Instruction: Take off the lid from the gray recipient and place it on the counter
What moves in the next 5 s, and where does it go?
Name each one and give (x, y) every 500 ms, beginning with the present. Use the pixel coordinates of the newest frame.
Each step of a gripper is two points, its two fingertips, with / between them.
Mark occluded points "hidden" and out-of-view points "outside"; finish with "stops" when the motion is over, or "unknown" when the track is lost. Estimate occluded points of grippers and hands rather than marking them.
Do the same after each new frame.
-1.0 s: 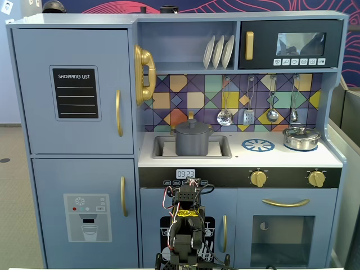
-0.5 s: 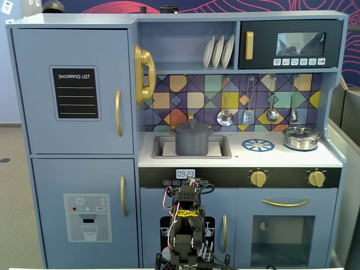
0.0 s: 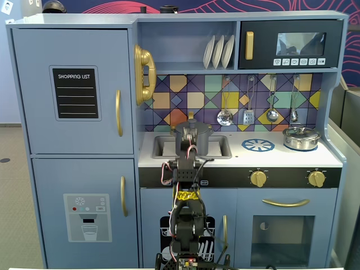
gray pot lid: (192, 127) (192, 127) (192, 127) (192, 127) (192, 126) (192, 122) (208, 119) (237, 125) (246, 139) (249, 149) (249, 152)
black robot gripper: (187, 144)/(192, 144) (187, 134)/(196, 133) (187, 127)/(200, 126) (188, 124)/(199, 123) (188, 122)/(196, 122) (189, 118)/(196, 118) (204, 114)/(211, 115) (233, 120)/(240, 121) (242, 133)/(249, 135) (245, 143)/(252, 145) (246, 148)/(258, 150)

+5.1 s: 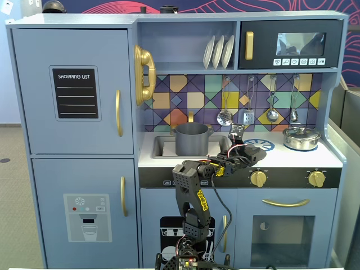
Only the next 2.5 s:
black robot gripper: (245, 148)/(260, 151) (241, 135)/(254, 136) (193, 150)/(202, 151) (187, 190)/(192, 190) (186, 196)/(190, 196) (186, 196)/(190, 196)

